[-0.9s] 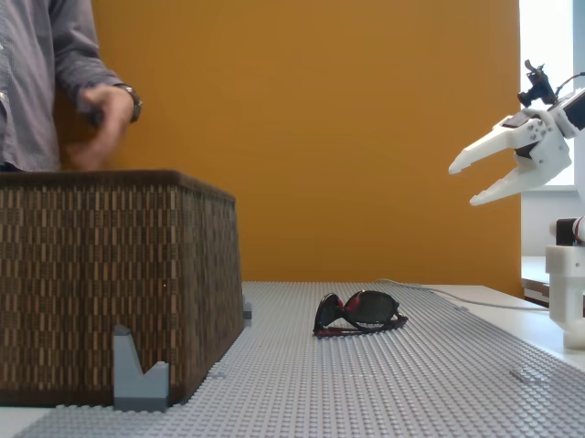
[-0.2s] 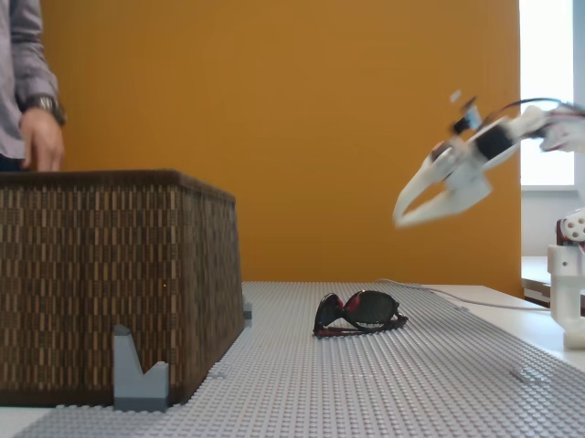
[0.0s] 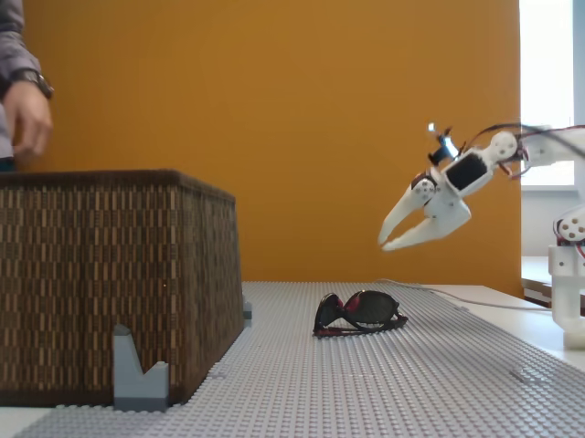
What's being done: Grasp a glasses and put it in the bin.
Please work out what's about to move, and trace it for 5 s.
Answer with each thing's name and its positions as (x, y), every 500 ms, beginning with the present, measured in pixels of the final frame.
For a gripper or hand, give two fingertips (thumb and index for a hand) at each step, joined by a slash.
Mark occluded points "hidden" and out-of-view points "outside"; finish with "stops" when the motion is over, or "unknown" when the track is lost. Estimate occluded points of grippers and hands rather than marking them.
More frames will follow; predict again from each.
dark sunglasses: (360, 313) (360, 313) (364, 314) (384, 317) (377, 291) (334, 199) (282, 125) (228, 135) (209, 153) (197, 164) hidden
human hand with wristwatch: (10, 142)/(16, 154) (0, 164)/(4, 181) (3, 183)/(9, 204) (18, 186)/(23, 207) (33, 190)/(37, 212) (33, 192)/(37, 213) (23, 189)/(27, 210) outside outside outside outside
gripper: (379, 243)/(378, 242) (376, 282)/(365, 268) (385, 299)/(371, 286) (380, 317)/(370, 307) (366, 288)/(366, 288) (337, 135)/(337, 135) (281, 63)/(281, 63) (227, 48)/(227, 48) (200, 87)/(200, 87) (198, 140)/(195, 117) (248, 125)/(241, 102)

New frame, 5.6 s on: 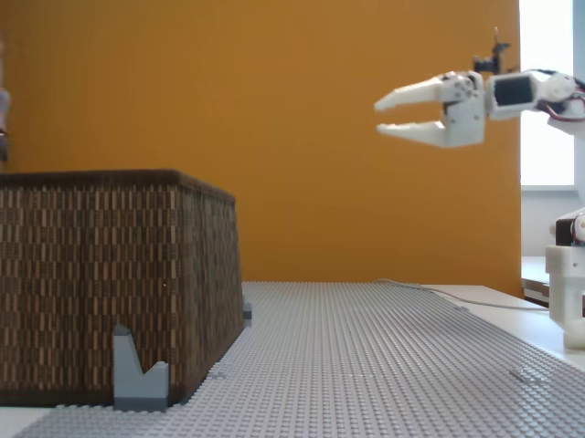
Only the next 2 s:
gripper: (377, 127)/(376, 113) (416, 130)/(416, 128) (423, 129)/(423, 129) (429, 154)/(429, 154) (435, 154)/(435, 154)

